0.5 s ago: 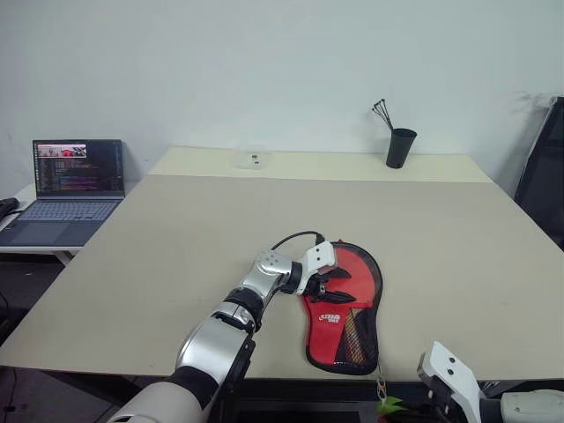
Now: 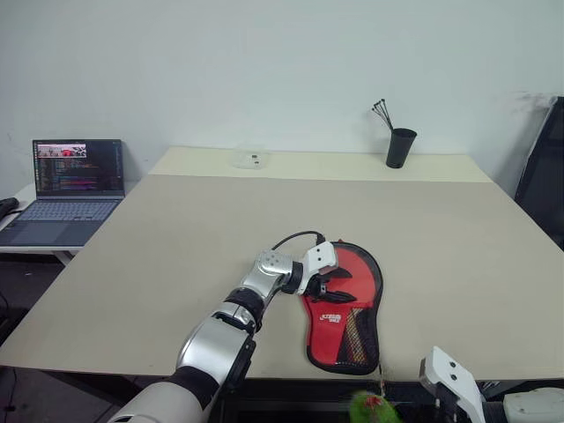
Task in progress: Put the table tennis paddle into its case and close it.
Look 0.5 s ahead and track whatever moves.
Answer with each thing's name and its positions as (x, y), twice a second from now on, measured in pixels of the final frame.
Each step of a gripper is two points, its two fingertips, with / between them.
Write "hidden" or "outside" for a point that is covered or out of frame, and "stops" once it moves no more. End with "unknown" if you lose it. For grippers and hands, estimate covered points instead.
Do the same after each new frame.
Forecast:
green plush zipper charm: (373, 409) (358, 385)
left gripper: (352, 277)/(357, 299) (331, 254)/(335, 278)
right gripper: (393, 405)/(383, 421) (403, 279)/(386, 307)

